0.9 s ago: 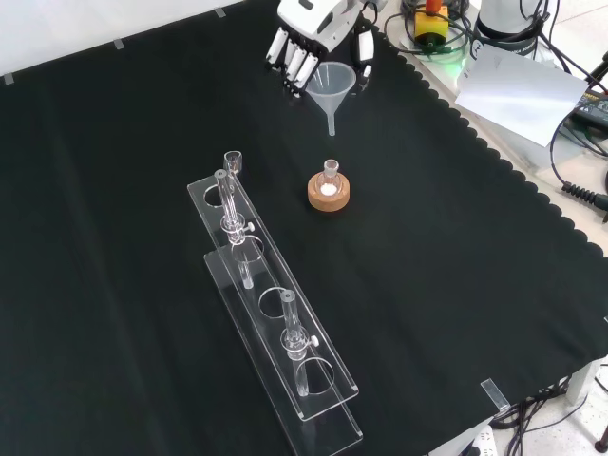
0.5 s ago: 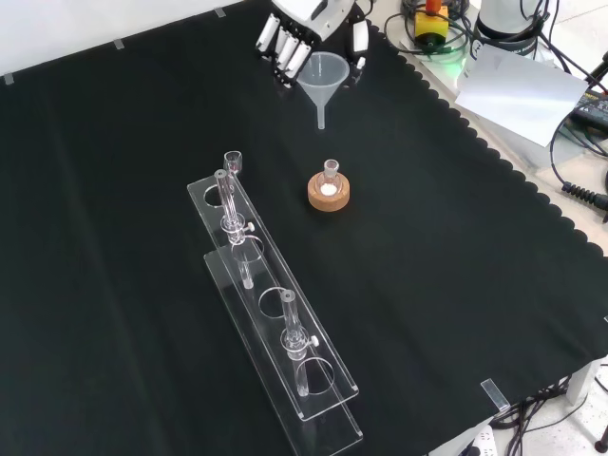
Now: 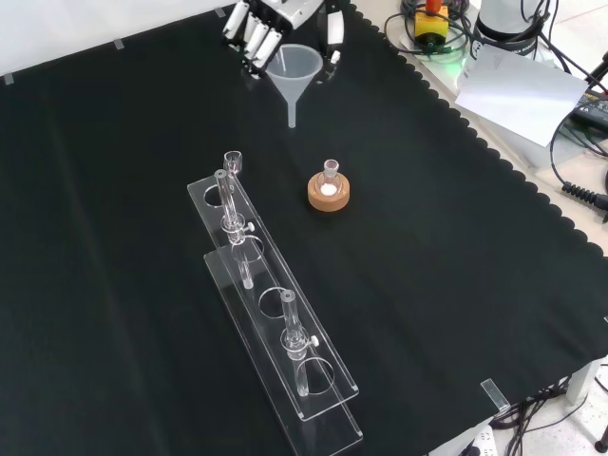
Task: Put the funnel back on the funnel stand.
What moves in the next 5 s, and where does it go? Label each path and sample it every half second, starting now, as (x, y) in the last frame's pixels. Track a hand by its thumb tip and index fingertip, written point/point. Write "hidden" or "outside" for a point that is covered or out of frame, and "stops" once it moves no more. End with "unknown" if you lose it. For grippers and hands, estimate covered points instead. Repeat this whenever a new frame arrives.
translucent plastic funnel: (293, 74) (256, 85) (224, 108) (212, 131) (211, 138) (210, 145) (207, 158) (207, 170) (211, 180) (214, 185) (214, 185)
white five-fingered robot hand: (322, 79)/(252, 84) (287, 91)/(211, 96) (257, 115)/(180, 121) (243, 139)/(169, 148) (243, 145)/(168, 156) (242, 152)/(167, 163) (239, 165)/(165, 176) (238, 174)/(166, 188) (248, 170)/(162, 186) (266, 152)/(169, 165) (299, 106)/(205, 108)

